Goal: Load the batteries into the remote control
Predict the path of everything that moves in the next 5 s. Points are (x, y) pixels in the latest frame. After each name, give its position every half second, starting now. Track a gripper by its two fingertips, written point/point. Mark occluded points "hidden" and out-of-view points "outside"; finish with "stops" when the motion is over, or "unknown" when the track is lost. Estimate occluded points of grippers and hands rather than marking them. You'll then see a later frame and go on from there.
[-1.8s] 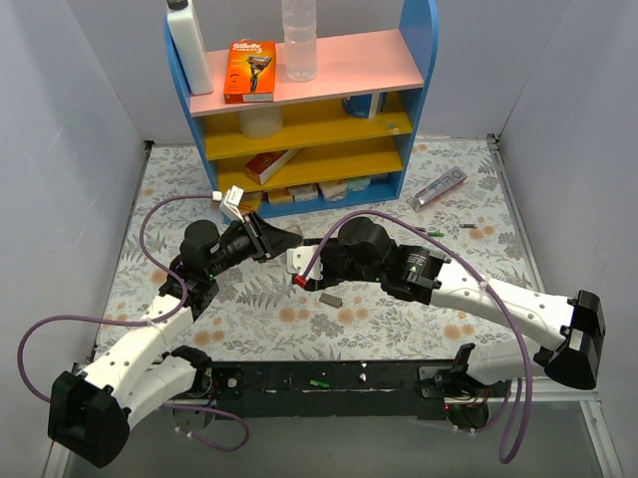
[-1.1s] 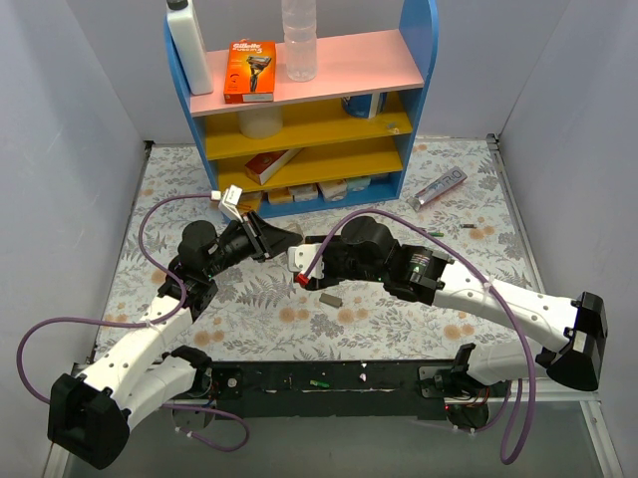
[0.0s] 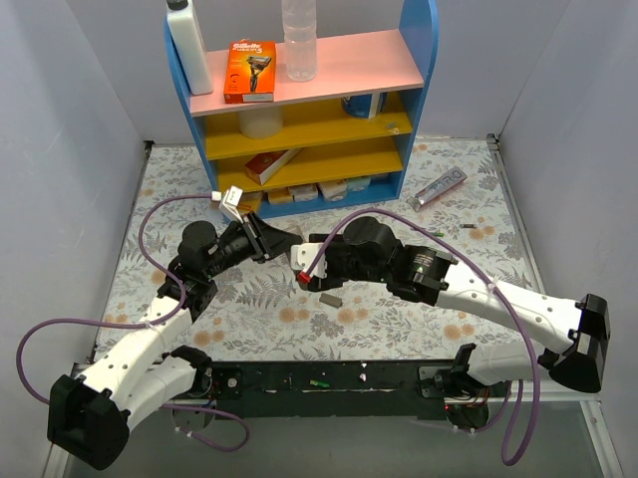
remote control: (301, 258) (300, 259) (300, 259) (300, 259) (300, 259) (299, 260) (298, 262) (295, 258) (288, 262) (284, 270) (284, 277)
red battery: hidden hidden hidden hidden hidden hidden hidden hidden (289, 269) (288, 275) (289, 282)
robot's left gripper: (298, 238)/(301, 237) (298, 238)/(301, 238) (298, 239)/(301, 238) (298, 239)/(301, 238) (297, 238)/(300, 237) (296, 239)/(299, 238) (296, 241)/(298, 240) (291, 235)/(294, 234) (282, 237)/(285, 236) (277, 251)/(281, 250) (279, 258)/(282, 257)
robot's right gripper: (308, 270)/(309, 246) (305, 269)/(306, 247) (301, 263)/(301, 250) (300, 262)/(300, 252) (300, 260)/(300, 255) (300, 260)/(300, 257) (298, 264)/(298, 262) (298, 271)/(298, 271) (307, 276)/(310, 262) (372, 248)/(389, 237) (423, 268)/(443, 268)

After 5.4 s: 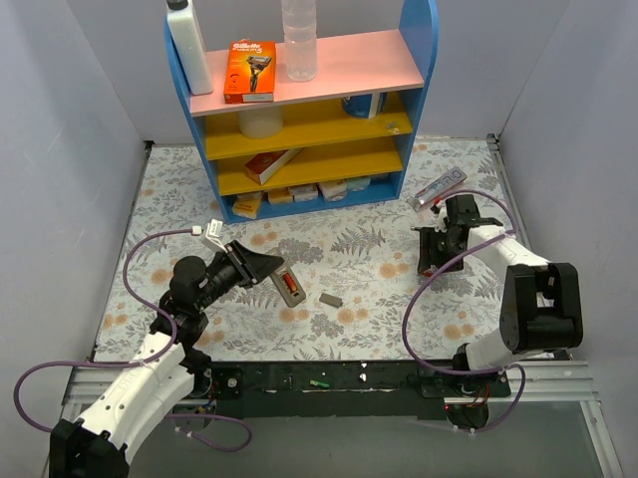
red battery: (427, 274) hidden hidden hidden (348, 250) (314, 270) hidden hidden hidden (291, 283) (292, 285)
robot's right gripper: (419, 269)/(438, 270) (413, 275)/(429, 276) (415, 279)/(425, 279) (420, 279)/(420, 279) (377, 255)/(377, 255) (312, 276)/(312, 276) (300, 286)/(300, 286) (296, 287)/(297, 287) (289, 288)/(296, 281) (285, 278)/(292, 266) (311, 293)/(310, 284)

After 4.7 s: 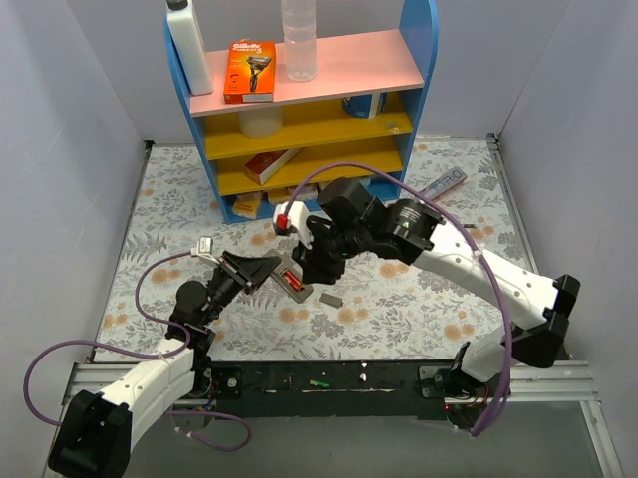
robot's right gripper: (302, 281)/(304, 270) (307, 292)/(305, 283) (300, 293)/(298, 285) (297, 296)/(296, 290) (297, 298)/(296, 294) (294, 295)/(294, 294) (292, 294)/(292, 294) (285, 289)/(285, 289) (278, 277)/(278, 277) (315, 279)/(324, 260) (342, 309)/(352, 290)

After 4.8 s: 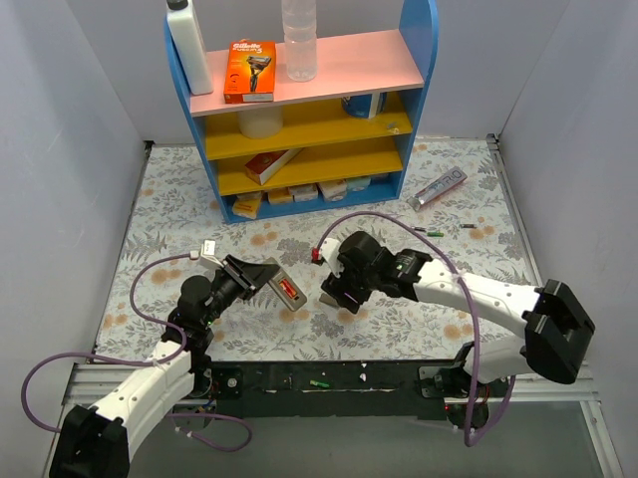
remote control: (284, 284) (283, 285) (283, 285) (283, 284) (282, 279) (280, 271) stops
red battery: (289, 289) (288, 289) (288, 289) (288, 288) (287, 283) (285, 275) (284, 273) (285, 275) (286, 277) (286, 278) hidden
red battery: (286, 291) (285, 291) (285, 291) (285, 290) (285, 284) (283, 277) (282, 275) (282, 277) (284, 279) (284, 280) hidden
grey battery cover: (331, 300) hidden hidden (326, 295) (313, 273) hidden hidden hidden hidden hidden hidden
robot's left gripper: (275, 268)/(277, 265) (273, 269)/(275, 266) (274, 269)/(276, 266) (274, 268)/(276, 265) (271, 259)/(272, 257) (271, 251)/(272, 249) (270, 250)/(271, 248) (271, 252)/(272, 251) stops
robot's right gripper: (339, 303)/(350, 283) (341, 312)/(351, 293) (336, 312)/(343, 299) (336, 307)/(339, 301) (317, 277)/(320, 271) (298, 277)/(302, 270) (297, 282)/(302, 276) stops

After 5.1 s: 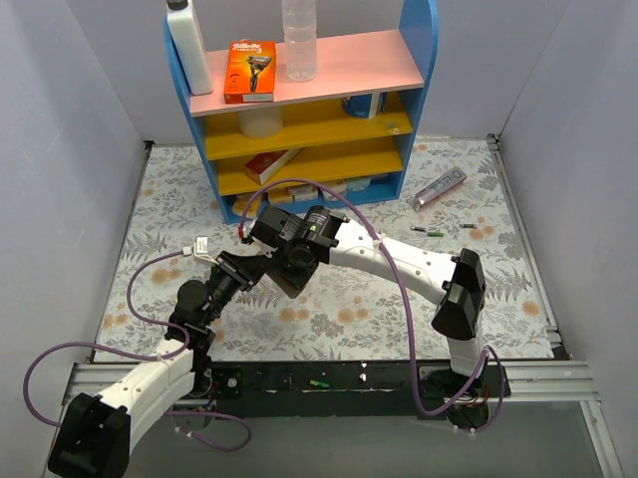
remote control: (280, 273) (281, 272) (283, 272) (285, 272) (282, 270) (281, 267) (280, 265) (280, 264) (286, 268) (288, 266) (290, 264)
robot's left gripper: (272, 256)/(274, 254) (272, 256)/(274, 253) (273, 256)/(274, 254) (273, 255)/(273, 252) (272, 253)/(272, 250) (272, 251)/(272, 249) (271, 247)/(271, 245) (271, 245)/(271, 244) (277, 250)/(279, 247) (280, 246)/(281, 243) (281, 243)/(281, 240)
robot's right gripper: (295, 285)/(300, 279) (295, 286)/(299, 280) (291, 289)/(299, 277) (280, 282)/(300, 257) (301, 274)/(321, 263) (294, 275)/(309, 267) (292, 280)/(301, 275) (293, 279)/(300, 275) (326, 259)/(345, 250) (313, 273)/(328, 266) (299, 276)/(307, 270)

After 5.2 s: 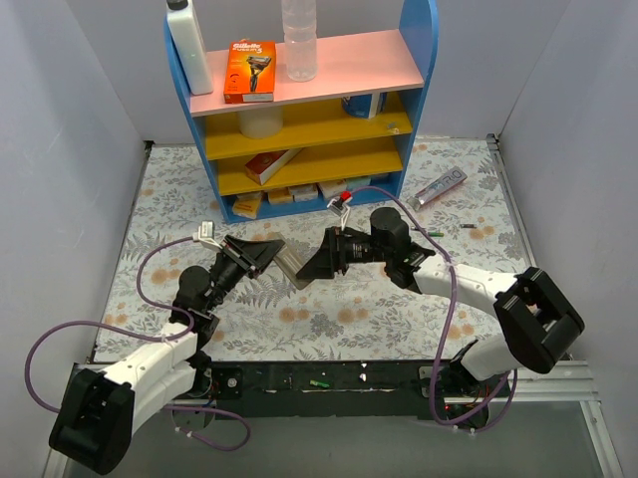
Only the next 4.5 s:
remote control: (291, 263) (292, 260) (294, 259) (296, 258) (298, 259) (331, 260) (385, 257) (385, 262) stops
robot's left gripper: (282, 242)/(282, 240) (283, 240)/(283, 237) (285, 239)/(285, 237) (286, 237)/(286, 235) (288, 237)/(289, 230) (250, 219)/(272, 204) (208, 236)/(241, 223) (203, 241)/(238, 229) (193, 231)/(230, 218) (146, 205)/(186, 186)
robot's right gripper: (297, 273)/(303, 269) (297, 271)/(299, 270) (296, 272)/(299, 268) (298, 266)/(300, 264) (302, 268)/(304, 267) (334, 257)/(340, 254) (399, 262)/(406, 258) (368, 281)/(385, 269) (353, 239)/(384, 230) (454, 193)/(492, 204)

